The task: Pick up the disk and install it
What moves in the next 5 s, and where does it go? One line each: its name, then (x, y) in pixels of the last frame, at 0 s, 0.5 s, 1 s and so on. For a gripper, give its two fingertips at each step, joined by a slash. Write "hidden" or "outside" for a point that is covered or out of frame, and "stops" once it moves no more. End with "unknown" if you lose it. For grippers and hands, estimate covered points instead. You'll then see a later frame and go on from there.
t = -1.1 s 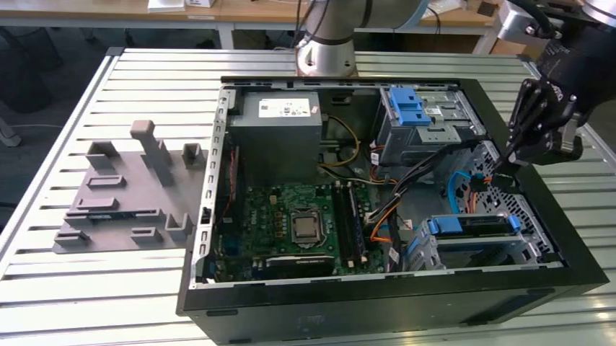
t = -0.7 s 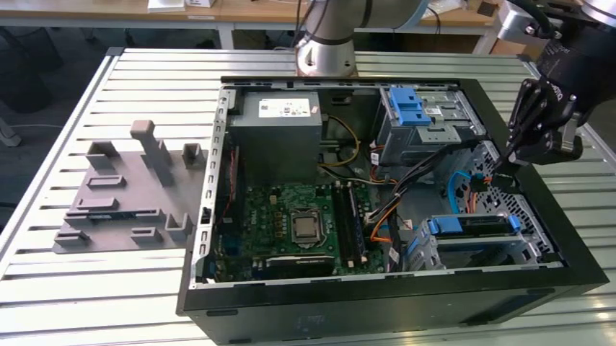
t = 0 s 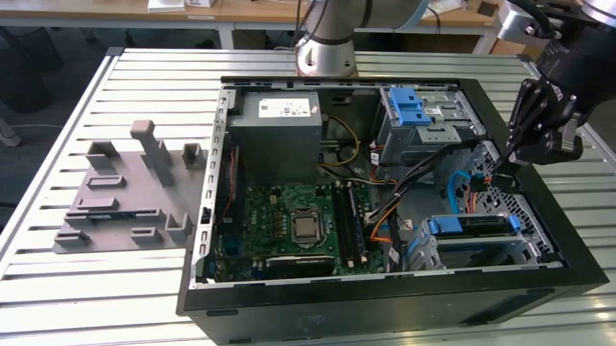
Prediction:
gripper: (505, 169)/(505, 170) (504, 169)/(505, 170) (504, 166)/(505, 173) (503, 164)/(507, 176) (503, 165)/(507, 176) (502, 166)/(506, 177) (501, 167)/(505, 179) (500, 168)/(504, 180) stops

